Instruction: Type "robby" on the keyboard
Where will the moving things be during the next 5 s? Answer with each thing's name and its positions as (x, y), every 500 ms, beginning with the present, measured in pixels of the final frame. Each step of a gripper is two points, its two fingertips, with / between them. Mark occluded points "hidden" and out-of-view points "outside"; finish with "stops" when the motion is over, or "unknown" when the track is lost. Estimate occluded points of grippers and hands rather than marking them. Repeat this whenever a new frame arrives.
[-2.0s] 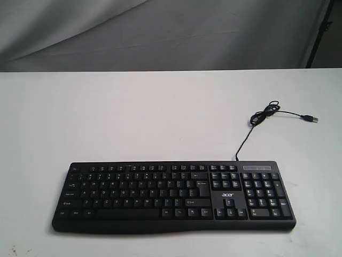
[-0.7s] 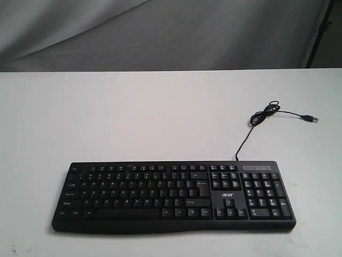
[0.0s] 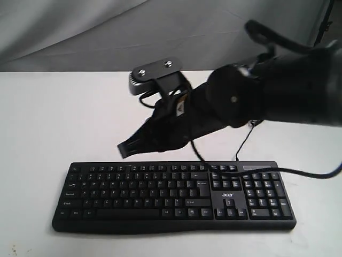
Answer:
robot's right gripper: (146, 142)/(146, 142) (109, 164)/(109, 164) (104, 176)/(104, 176) (108, 184)/(108, 184) (109, 185)/(109, 185) (135, 159)/(135, 159) (156, 177)/(156, 177) (157, 180)/(157, 180) (157, 180)/(157, 180) (127, 184)/(127, 184) (119, 203)/(119, 203)

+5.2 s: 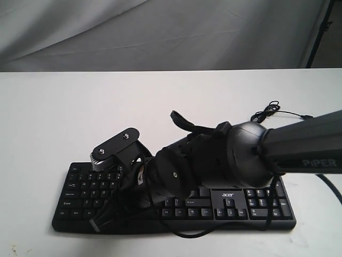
robot's right gripper: (118, 203)/(118, 203) (122, 199)/(122, 199) (123, 203)/(123, 203) (121, 197)/(121, 197) (124, 203)/(124, 203) (130, 179)/(130, 179) (128, 172)/(128, 172) (129, 178)/(129, 178) (130, 181)/(130, 181) (128, 156)/(128, 156) (193, 148)/(193, 148)

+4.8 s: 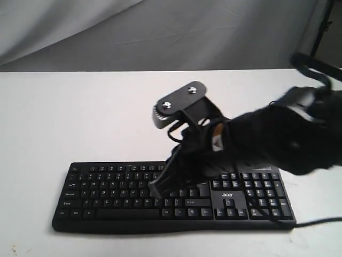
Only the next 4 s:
robot's right gripper: (167, 166)/(167, 166) (194, 136)/(194, 136) outside outside outside stops

